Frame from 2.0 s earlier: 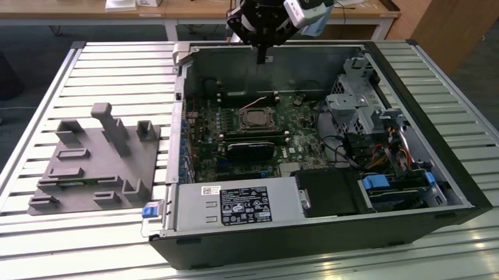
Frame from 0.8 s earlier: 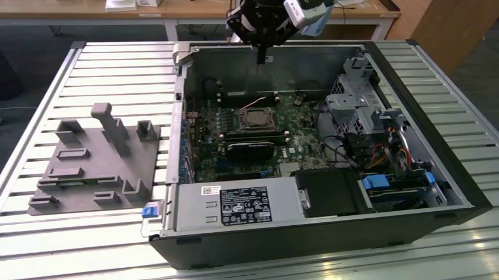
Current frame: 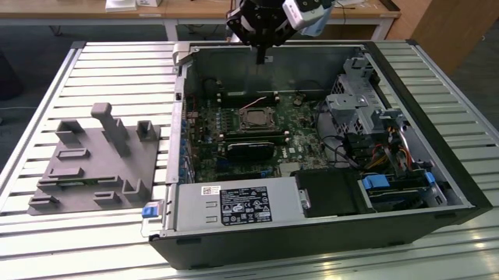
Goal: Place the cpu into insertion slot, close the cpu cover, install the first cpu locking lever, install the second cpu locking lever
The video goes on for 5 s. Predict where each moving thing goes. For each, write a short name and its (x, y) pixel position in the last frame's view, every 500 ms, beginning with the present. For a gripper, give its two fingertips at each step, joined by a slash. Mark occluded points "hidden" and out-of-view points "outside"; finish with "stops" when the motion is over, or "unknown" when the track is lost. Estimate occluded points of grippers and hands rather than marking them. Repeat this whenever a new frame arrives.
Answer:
gripper: (258, 68)/(258, 68) (258, 70)/(258, 70) (259, 71)/(258, 71) (258, 73)/(258, 73) (258, 76)/(258, 76) (258, 78)/(257, 78) (257, 79)/(257, 79) (257, 80)/(257, 80) (257, 81)/(257, 81) stops

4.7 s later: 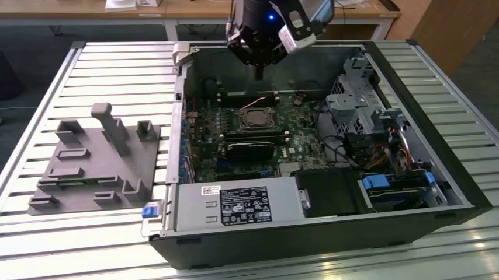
gripper: (257, 83)/(257, 83) (257, 85)/(257, 85) (257, 87)/(256, 87) (256, 90)/(256, 90) (256, 90)/(256, 90) (256, 92)/(256, 92) (256, 94)/(255, 94) (255, 95)/(255, 95) stops

